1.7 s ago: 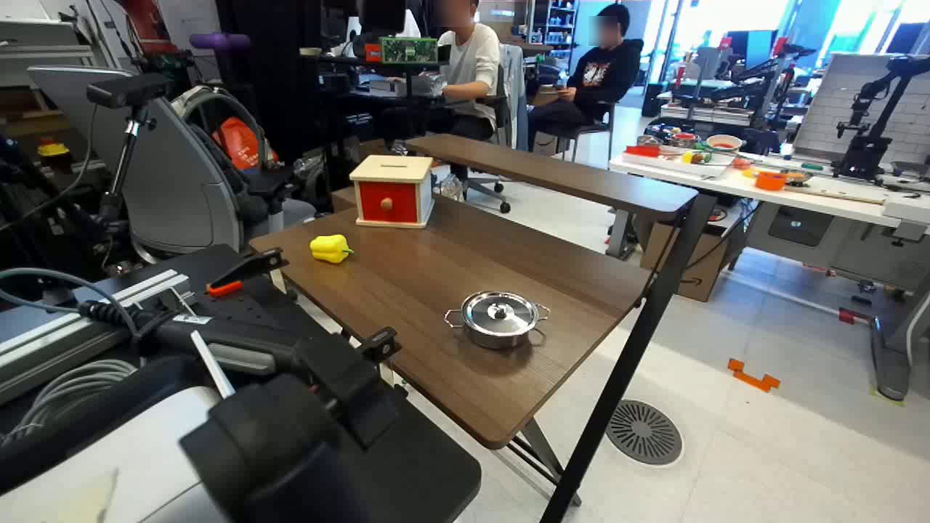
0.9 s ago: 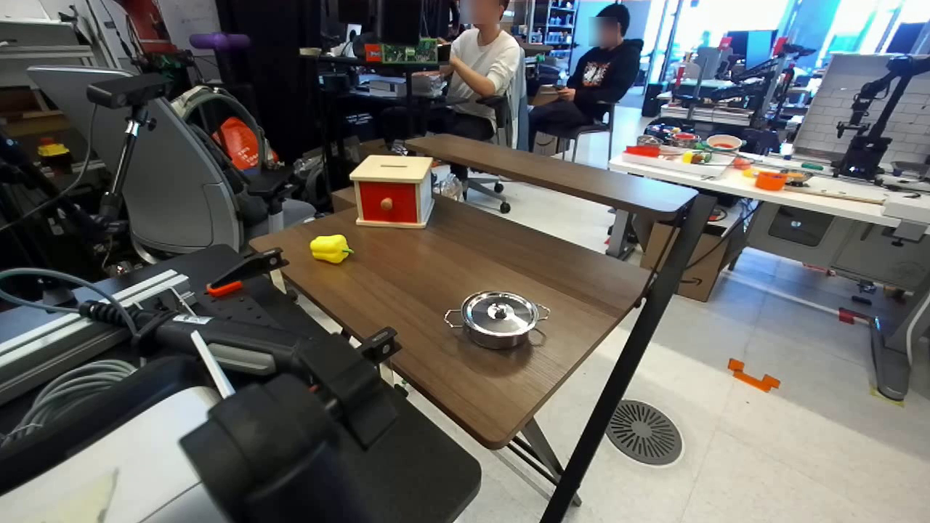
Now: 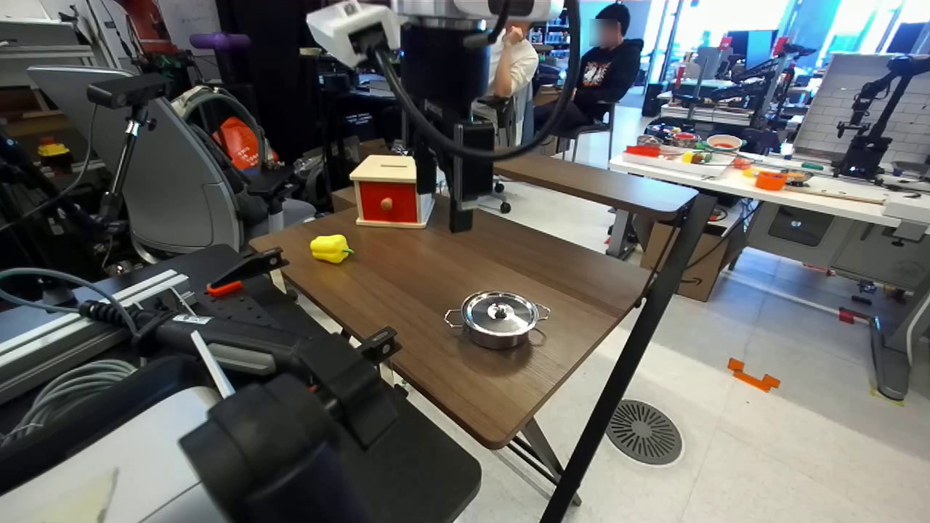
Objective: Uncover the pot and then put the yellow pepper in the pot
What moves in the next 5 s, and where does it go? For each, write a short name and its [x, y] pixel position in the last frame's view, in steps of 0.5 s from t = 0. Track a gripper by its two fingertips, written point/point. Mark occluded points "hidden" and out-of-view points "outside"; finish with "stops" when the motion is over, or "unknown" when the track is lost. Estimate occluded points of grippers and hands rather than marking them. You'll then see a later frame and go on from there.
silver pot lid: [498, 311] [498, 311] [498, 311] [498, 311] [498, 311] [504, 307] [517, 259] [501, 252] [475, 264] [467, 269] [468, 269]
gripper: [459, 232]/[427, 197] [485, 292]/[456, 254] [497, 321]/[471, 282] [504, 328]/[479, 290] [500, 321]/[484, 297] [500, 312]/[494, 304] [523, 263]/[517, 256] [483, 232]/[477, 226] [461, 265]/[456, 259] [472, 273]/[461, 260] [470, 256]/[453, 230]

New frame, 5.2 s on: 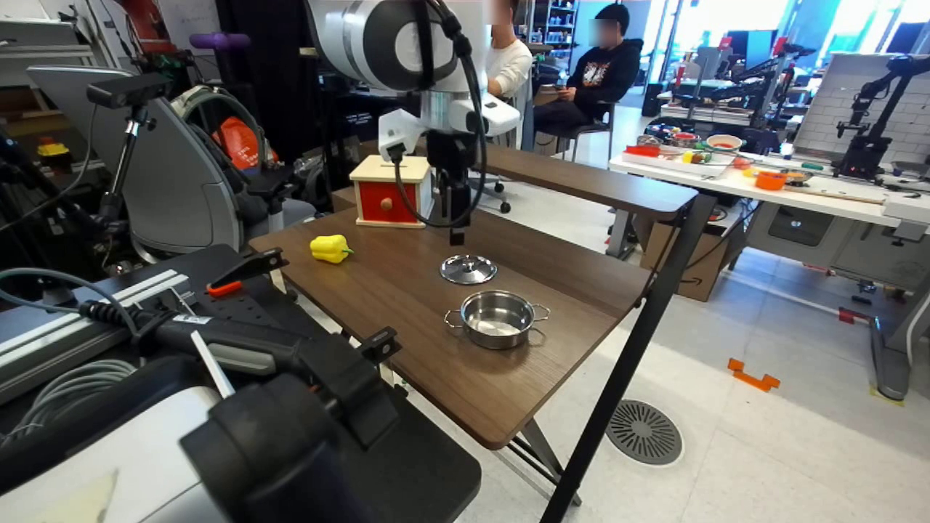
yellow pepper: [330, 248] [330, 248] [330, 248] [330, 248] [338, 245] [351, 241] [359, 237] [358, 233] stops
gripper: [457, 245]/[448, 219] [387, 240]/[397, 215] [325, 244]/[344, 221] [306, 242]/[328, 218] [311, 254]/[328, 236] [331, 252]/[334, 248] [346, 256]/[347, 254] [343, 252]/[355, 235] [341, 239]/[352, 211] [341, 234]/[345, 207] [344, 239]/[343, 212]

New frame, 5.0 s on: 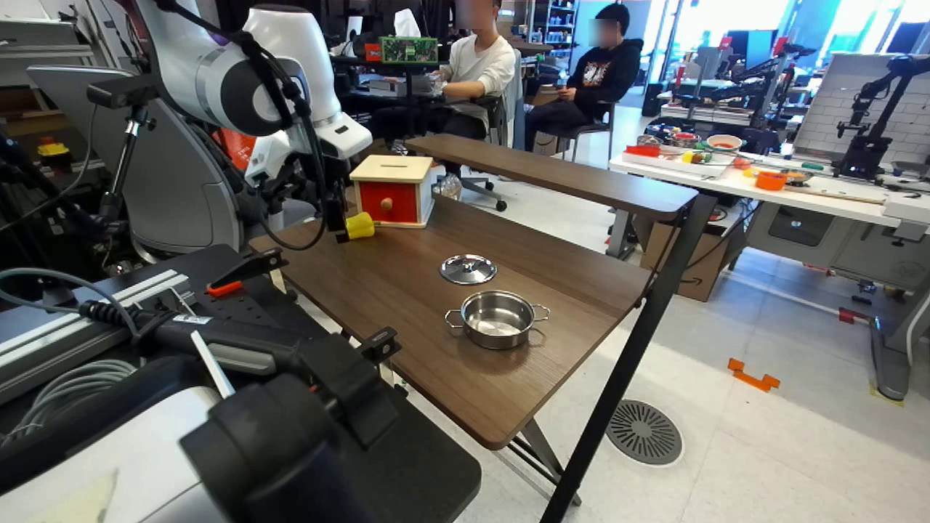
yellow pepper: [356, 227] [360, 227] [366, 227] [372, 227] [373, 227] [373, 227] [376, 228] [378, 228] [382, 230] [400, 233] [435, 229]
gripper: [344, 239]/[343, 212] [351, 241]/[346, 218] [353, 239]/[351, 231] [355, 240]/[353, 233] [358, 251]/[344, 233] [377, 241]/[350, 224] [384, 236]/[359, 224] [380, 236]/[366, 231] [383, 237]/[369, 232] [398, 242]/[383, 236] [432, 237]/[416, 230]

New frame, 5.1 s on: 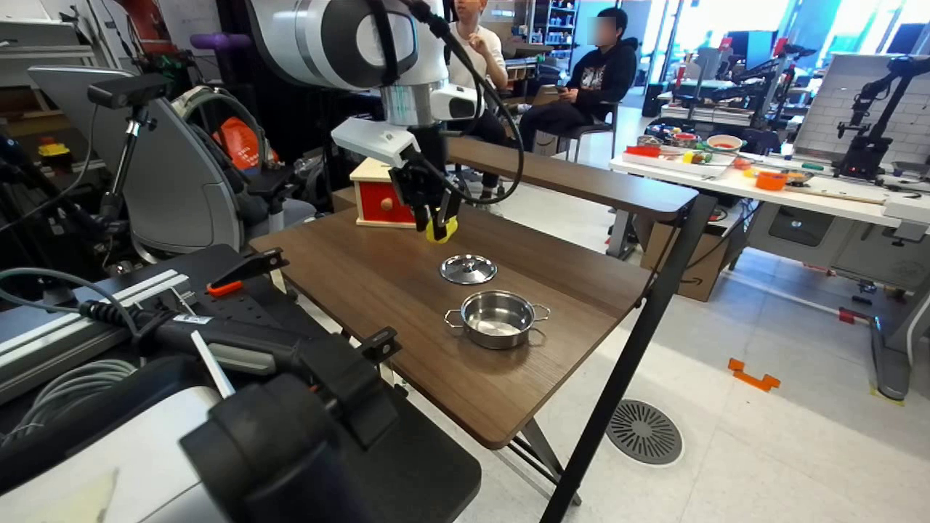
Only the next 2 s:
yellow pepper: [440, 228] [483, 251] [496, 273] [493, 295] [491, 317]
gripper: [440, 238]/[424, 231] [487, 263]/[471, 253] [495, 288]/[479, 276] [486, 311]/[470, 297] [484, 330]/[468, 314]

